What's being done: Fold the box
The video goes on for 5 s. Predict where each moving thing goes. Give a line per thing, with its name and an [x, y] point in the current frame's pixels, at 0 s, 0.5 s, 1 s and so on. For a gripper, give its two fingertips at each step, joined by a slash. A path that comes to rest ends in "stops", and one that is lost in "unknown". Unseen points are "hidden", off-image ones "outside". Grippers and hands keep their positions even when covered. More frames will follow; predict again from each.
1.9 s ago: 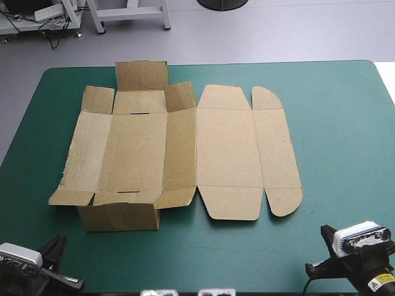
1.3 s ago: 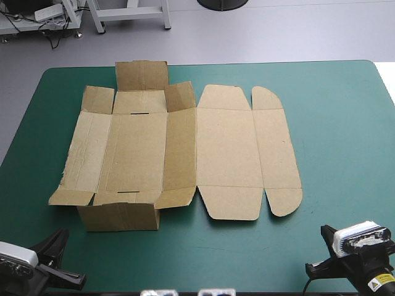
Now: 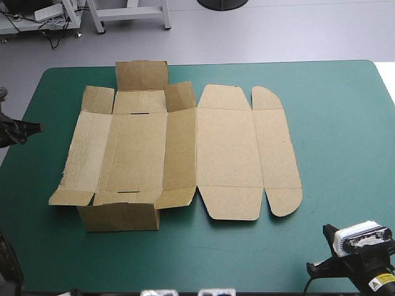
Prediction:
brown cardboard box: [177, 151] [177, 151] [177, 151] [177, 151] [177, 151] [177, 151] [179, 151] [199, 147] [222, 145] [219, 147] [231, 165]
left gripper: [15, 136]/[26, 139] [41, 160]/[43, 163] [41, 166]/[41, 170] [63, 165]/[47, 173] [76, 166]/[61, 173] [76, 166]/[65, 172] [85, 167]/[79, 171] [107, 165]/[102, 168] [128, 160]/[123, 163] [126, 160]/[121, 163] [135, 157]/[129, 159]

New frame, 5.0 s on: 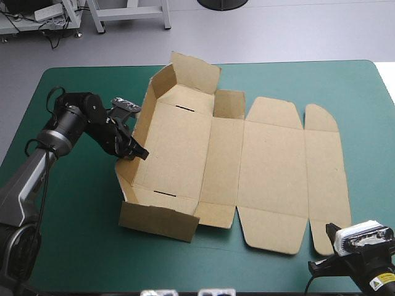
brown cardboard box: [231, 165] [219, 190] [203, 187] [196, 184] [207, 186] [216, 187] [214, 186] [212, 185] [209, 184] [207, 185] [206, 187]
left gripper: [135, 157]/[130, 159] [141, 143]/[138, 140] [145, 131]/[143, 127] [153, 123]/[152, 119] [168, 122]/[168, 117] [181, 121]/[180, 116] [179, 118]/[178, 113] [176, 115]/[176, 110] [174, 112]/[173, 107] [172, 113]/[172, 108] [173, 115]/[172, 111]
right gripper: [327, 226]/[331, 224] [327, 226]/[331, 224] [327, 224]/[332, 222] [330, 218]/[335, 216] [337, 203]/[343, 200] [341, 184]/[346, 182] [325, 151]/[328, 150] [309, 118]/[311, 119] [294, 93]/[295, 96] [285, 111]/[286, 115] [273, 125]/[274, 129]

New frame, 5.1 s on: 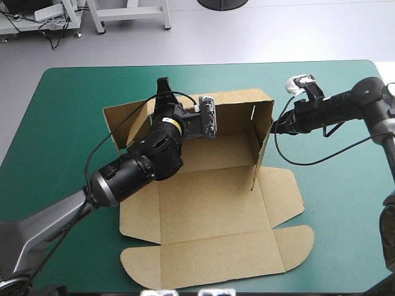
brown cardboard box: [206, 188] [208, 189] [211, 189] [213, 188] [216, 187] [216, 188] [216, 188] [218, 184] [218, 183] [218, 183] [223, 192]
left gripper: [173, 116]/[172, 111] [176, 118]/[175, 113] [180, 120]/[178, 115] [180, 120]/[178, 115] [180, 121]/[179, 116] [181, 123]/[180, 118] [183, 125]/[182, 120] [183, 126]/[182, 121] [187, 125]/[186, 119] [207, 119]/[203, 107] [159, 91]/[161, 74]
right gripper: [270, 127]/[272, 131] [270, 132]/[271, 137] [271, 136]/[273, 140] [266, 134]/[269, 138] [263, 133]/[265, 137] [262, 133]/[264, 137] [260, 129]/[263, 134] [256, 123]/[258, 127] [251, 117]/[254, 122] [250, 114]/[252, 119] [257, 121]/[261, 125]

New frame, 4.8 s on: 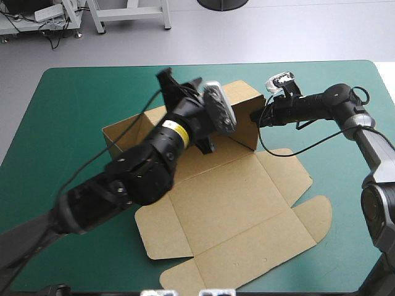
brown cardboard box: [218, 184] [233, 207] [240, 207] [232, 192] [226, 181] [224, 178] [224, 177] [225, 175] [224, 177] [226, 171] [248, 122]
left gripper: [207, 102]/[201, 80] [68, 70]/[85, 64] [36, 91]/[50, 88] [45, 98]/[58, 96] [51, 102]/[64, 101] [51, 102]/[64, 101] [51, 102]/[64, 101] [51, 102]/[64, 101] [52, 102]/[65, 100] [55, 100]/[67, 98] [79, 89]/[83, 88]
right gripper: [251, 115]/[253, 120] [270, 133]/[275, 135] [273, 132]/[278, 134] [268, 123]/[273, 125] [265, 111]/[273, 112] [265, 101]/[277, 103] [267, 105]/[278, 105] [270, 109]/[279, 107] [261, 112]/[269, 111] [259, 107]/[266, 107] [296, 55]/[302, 57]

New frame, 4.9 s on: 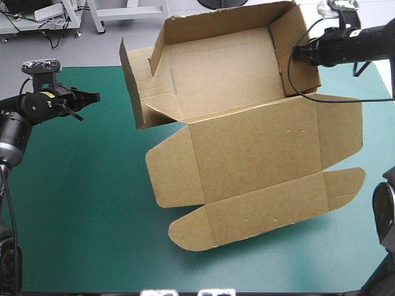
brown cardboard box: [247, 123] [254, 116] [257, 117] [259, 117] [257, 122] [245, 128] [236, 131] [215, 136] [212, 139] [210, 166] [208, 193]
left gripper: [71, 90]/[76, 89] [136, 78]/[137, 81] [146, 77]/[146, 80] [155, 76]/[155, 80] [165, 76]/[166, 82] [165, 84]/[165, 89] [157, 87]/[157, 92] [143, 84]/[144, 89] [134, 92]/[135, 96] [145, 111]/[142, 114] [155, 131]/[150, 131]
right gripper: [294, 56]/[301, 58] [310, 45]/[316, 47] [310, 46]/[316, 48] [309, 46]/[315, 48] [297, 50]/[303, 53] [279, 59]/[285, 61] [264, 63]/[270, 65] [244, 67]/[250, 69] [238, 70]/[244, 71] [243, 100]/[249, 101] [248, 131]/[255, 130]

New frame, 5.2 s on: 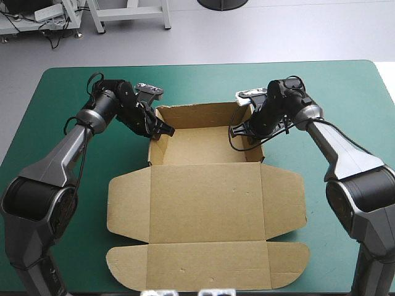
brown cardboard box: [207, 202] [207, 202] [208, 202] [209, 190] [204, 183] [201, 175] [201, 175] [201, 175] [219, 161] [243, 143] [276, 120]
left gripper: [159, 137]/[152, 137] [159, 137]/[152, 137] [169, 146]/[150, 142] [170, 127]/[149, 124] [166, 116]/[146, 114] [162, 107]/[145, 108] [139, 70]/[138, 88] [68, 100]/[95, 111] [40, 132]/[74, 141] [26, 163]/[61, 173] [14, 191]/[50, 201]
right gripper: [250, 141]/[257, 139] [249, 142]/[256, 140] [245, 141]/[255, 139] [244, 126]/[256, 124] [246, 124]/[257, 122] [252, 116]/[262, 113] [253, 105]/[264, 102] [254, 109]/[265, 107] [269, 99]/[279, 97] [288, 84]/[297, 83] [320, 67]/[328, 65]

